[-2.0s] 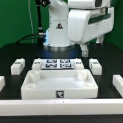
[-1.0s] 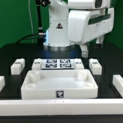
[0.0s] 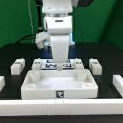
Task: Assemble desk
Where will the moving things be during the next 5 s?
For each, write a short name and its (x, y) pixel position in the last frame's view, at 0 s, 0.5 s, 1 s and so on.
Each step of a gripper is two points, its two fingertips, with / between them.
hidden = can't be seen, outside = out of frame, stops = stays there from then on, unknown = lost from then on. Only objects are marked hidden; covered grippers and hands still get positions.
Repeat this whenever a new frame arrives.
white square tabletop: (60, 84) (60, 84) (60, 85) (60, 86) (74, 89) (85, 91) stops
gripper: (59, 70)/(57, 62) (58, 80)/(57, 71) (57, 76)/(57, 74) (57, 75)/(57, 74) (66, 78)/(66, 77) (80, 81)/(80, 80) (80, 83)/(79, 78) (80, 86)/(78, 76) (80, 84)/(78, 74) (86, 67)/(92, 60) (85, 66)/(97, 59)

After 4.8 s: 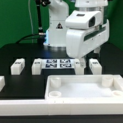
white table leg: (95, 66) (95, 66) (95, 66) (95, 66) (95, 66) (95, 66) (95, 66) (96, 66) (97, 64) (98, 56) (101, 46)
gripper: (85, 66)/(95, 59) (93, 63)/(111, 59) (92, 65)/(111, 62) (93, 62)/(111, 59) (91, 63)/(109, 61) (91, 63)/(109, 61) (91, 68)/(109, 66) (92, 70)/(107, 68) (96, 69)/(103, 68) (95, 60)/(103, 58) (96, 48)/(105, 46)

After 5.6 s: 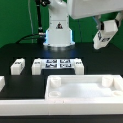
white table leg: (106, 34) (109, 37) (113, 42) (116, 53) (118, 62) (119, 70) (118, 75) stops
gripper: (103, 30)/(113, 28) (104, 29)/(114, 27) (106, 25)/(118, 24) (110, 36)/(122, 35) (114, 49)/outside (115, 54)/outside (115, 60)/outside (108, 60)/outside (107, 60)/outside (109, 54)/outside (101, 62)/outside

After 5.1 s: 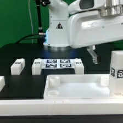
gripper: (100, 62)/outside (101, 63)/outside (109, 62)/outside (110, 62)/(122, 60) (108, 60)/(120, 60) (108, 60)/(120, 60) (111, 60)/outside (113, 60)/(121, 62) (114, 60)/outside (112, 64)/outside (110, 63)/outside

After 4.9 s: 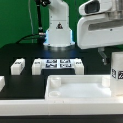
gripper: (110, 63)/outside (114, 63)/outside (120, 62)/outside (117, 63)/outside (109, 64)/outside (108, 64)/outside (113, 63)/outside (115, 62)/outside (115, 61)/outside (109, 63)/outside (110, 66)/outside

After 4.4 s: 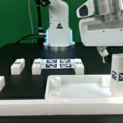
white square tabletop: (85, 91) (85, 91) (85, 91) (85, 91) (85, 91) (84, 90) (83, 89) stops
white table leg: (119, 76) (119, 76) (119, 76) (119, 76) (119, 77) (119, 77) (116, 76) (115, 76) stops
gripper: (110, 63)/outside (111, 65)/outside (113, 65)/outside (115, 63)/outside (119, 63)/outside (122, 64)/outside outside outside outside outside (121, 48)/outside

